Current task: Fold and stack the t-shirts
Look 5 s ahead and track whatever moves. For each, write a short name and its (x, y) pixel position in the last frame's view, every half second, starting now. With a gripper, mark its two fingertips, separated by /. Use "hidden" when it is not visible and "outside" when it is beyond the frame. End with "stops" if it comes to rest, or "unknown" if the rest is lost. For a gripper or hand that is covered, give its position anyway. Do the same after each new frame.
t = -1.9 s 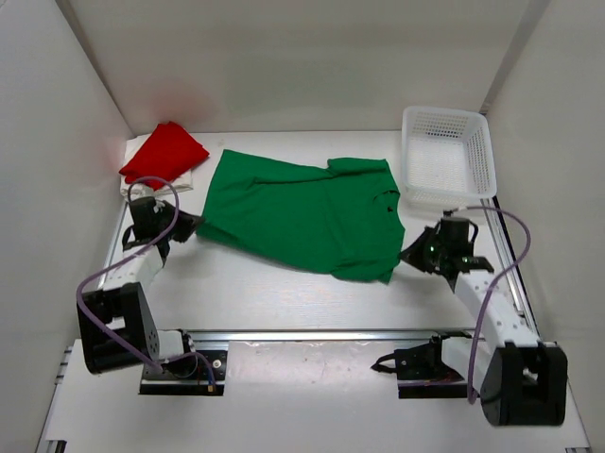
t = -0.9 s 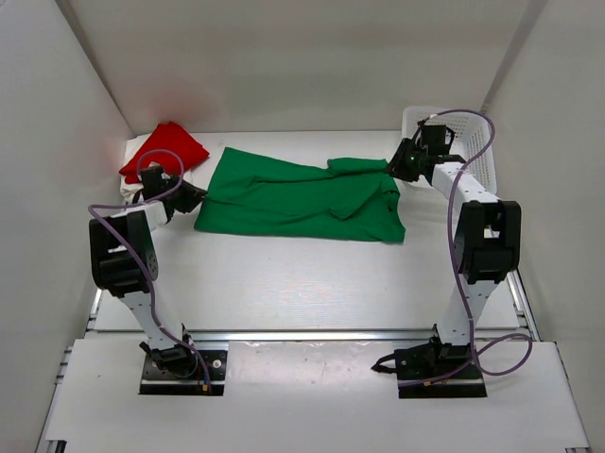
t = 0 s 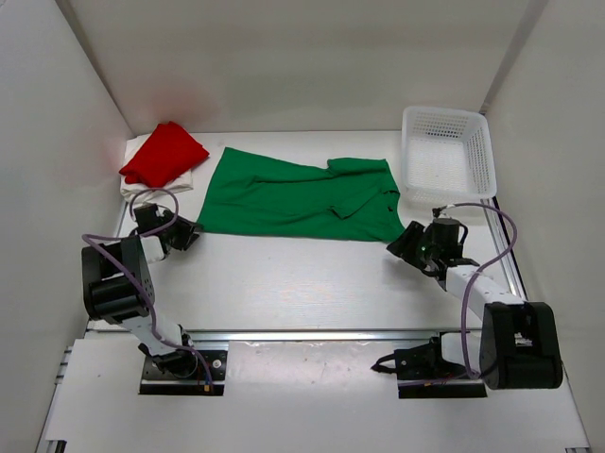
green t-shirt: (302, 198) (302, 199) (301, 199) (300, 199) (305, 201) (302, 202) (304, 174) (304, 183) (304, 192) (301, 218) (300, 235)
robot's left gripper: (197, 236)/(201, 226) (203, 224)/(205, 220) (201, 219)/(201, 218) (197, 207)/(198, 206) (177, 132)/(178, 132) (181, 121)/(181, 120) (203, 113)/(203, 112) (196, 134)/(196, 133) (210, 207)/(210, 206) (191, 245)/(192, 244) (178, 271)/(195, 248)
robot's right gripper: (389, 247)/(398, 253) (392, 231)/(401, 239) (397, 228)/(398, 229) (396, 224)/(396, 224) (419, 163)/(419, 163) (407, 127)/(407, 127) (391, 78)/(392, 78) (396, 134)/(396, 134) (383, 231)/(383, 231) (400, 274)/(400, 274) (391, 282)/(401, 291)

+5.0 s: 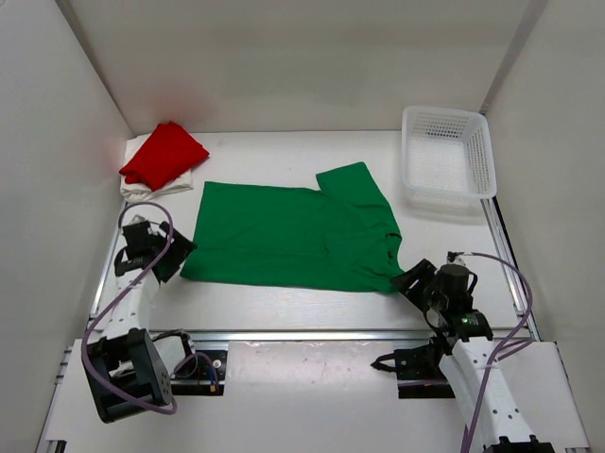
green t-shirt: (300, 235) (300, 235) (300, 235) (300, 235) (300, 235) (300, 235) (300, 235) (300, 235) (299, 237) (297, 244) (296, 250)
robot's left gripper: (179, 266)/(195, 245) (206, 203)/(213, 197) (204, 179)/(214, 172) (200, 184)/(209, 179) (207, 183)/(209, 182) (210, 187)/(210, 187) (214, 178)/(214, 178) (214, 179)/(214, 179) (209, 181)/(209, 181) (191, 190)/(191, 190) (188, 201)/(188, 201)
robot's right gripper: (392, 281)/(402, 290) (377, 231)/(377, 231) (360, 222)/(360, 222) (359, 222)/(359, 222) (355, 211)/(356, 211) (367, 174)/(374, 177) (359, 153)/(366, 154) (361, 162)/(361, 162) (371, 158)/(371, 158) (379, 202)/(379, 202) (396, 232)/(396, 232)

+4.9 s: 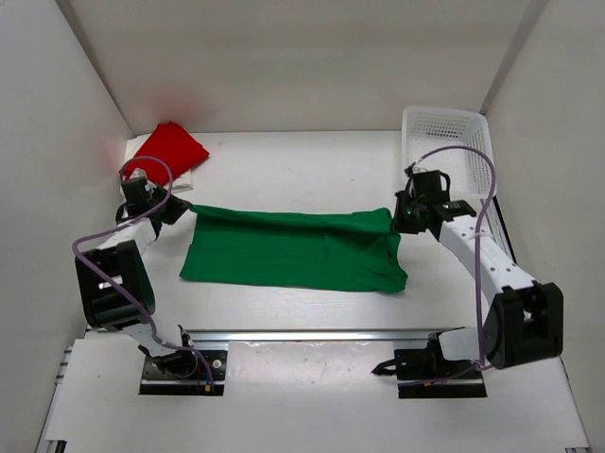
green t-shirt: (296, 249) (296, 253) (296, 253) (296, 253) (295, 255) (295, 256) (295, 257) (296, 255) (296, 253) (293, 241) (288, 219)
robot's left gripper: (189, 203)/(189, 203) (189, 225)/(192, 220) (208, 206)/(211, 202) (237, 230)/(239, 228) (253, 226)/(255, 224) (256, 226)/(258, 224) (264, 221)/(267, 219) (246, 222)/(247, 219) (227, 226)/(228, 223) (277, 218)/(280, 216) (270, 248)/(275, 246)
robot's right gripper: (392, 227)/(392, 227) (392, 270)/(396, 271) (367, 242)/(368, 242) (338, 235)/(346, 235) (336, 247)/(336, 247) (329, 280)/(335, 279) (386, 245)/(392, 247) (384, 234)/(386, 235) (397, 231)/(401, 234) (355, 240)/(355, 240) (323, 180)/(323, 180)

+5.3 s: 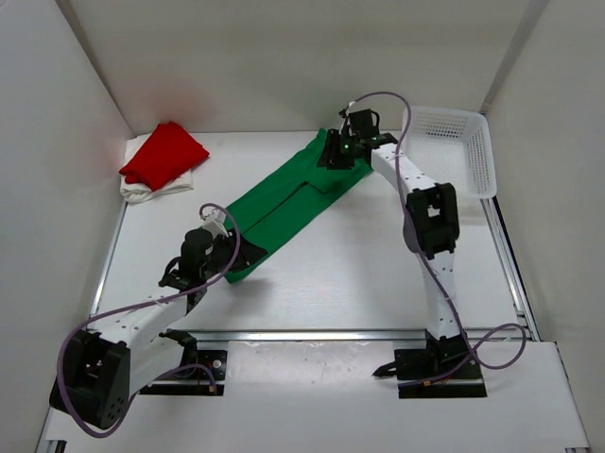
green t-shirt: (291, 199) (291, 199) (291, 199) (301, 206) (311, 212) (320, 218) (320, 219) (322, 223) (325, 207) stops
robot's left gripper: (261, 253)/(267, 251) (258, 251)/(264, 250) (258, 250)/(263, 248) (258, 249)/(263, 248) (265, 282)/(275, 283) (264, 289)/(276, 290) (271, 295)/(272, 295) (267, 278)/(267, 278) (290, 201)/(290, 201) (288, 199)/(294, 197) (297, 225)/(301, 223)
robot's right gripper: (317, 163)/(324, 165) (294, 247)/(302, 246) (255, 260)/(262, 260) (298, 265)/(298, 265) (354, 292)/(363, 294) (346, 304)/(352, 306) (343, 308)/(343, 308) (347, 296)/(347, 296) (366, 224)/(366, 224) (362, 212)/(367, 215) (346, 237)/(347, 238)

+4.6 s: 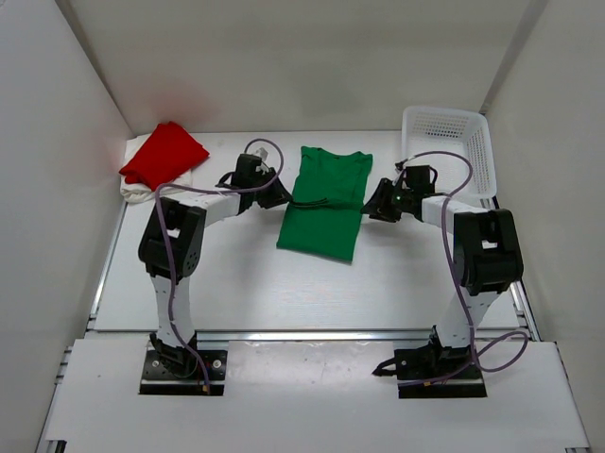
green t-shirt: (325, 204) (325, 204) (313, 221) (312, 223) (312, 223) (313, 236) (317, 236) (318, 215) (314, 209) stops
robot's left gripper: (286, 200)/(292, 197) (294, 236)/(297, 235) (283, 264)/(289, 261) (270, 274)/(287, 271) (276, 281)/(284, 279) (276, 281)/(276, 281) (276, 261)/(276, 261) (283, 185)/(283, 185) (259, 191)/(277, 174) (298, 222)/(299, 221) (272, 237)/(284, 230)
robot's right gripper: (362, 211)/(368, 214) (343, 245)/(343, 245) (343, 265)/(349, 266) (355, 274)/(364, 275) (350, 270)/(356, 271) (348, 284)/(348, 284) (357, 272)/(357, 272) (359, 188)/(359, 188) (353, 181)/(359, 184) (344, 223)/(344, 223) (345, 231)/(352, 233)

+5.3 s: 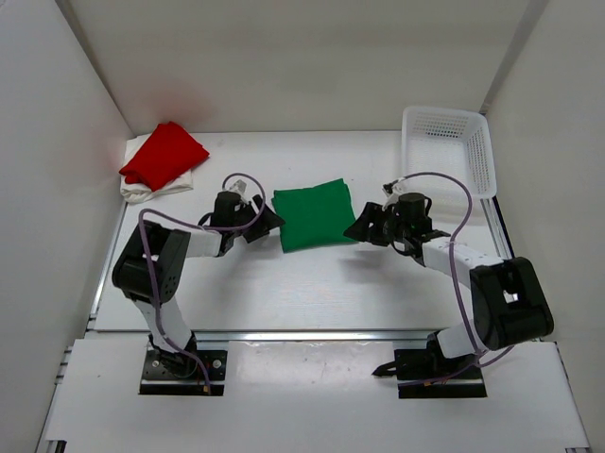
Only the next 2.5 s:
green t-shirt: (315, 216) (331, 207) (271, 138) (225, 147) (180, 159) (167, 163)
robot's left gripper: (269, 231)/(285, 222) (309, 208)/(309, 208) (268, 128)/(270, 127) (146, 194)/(150, 169) (158, 215)/(164, 189) (249, 244)/(270, 234)
robot's right gripper: (345, 233)/(356, 235) (349, 233)/(360, 235) (359, 242)/(369, 246) (353, 247)/(363, 250) (345, 260)/(363, 263) (346, 272)/(366, 273)

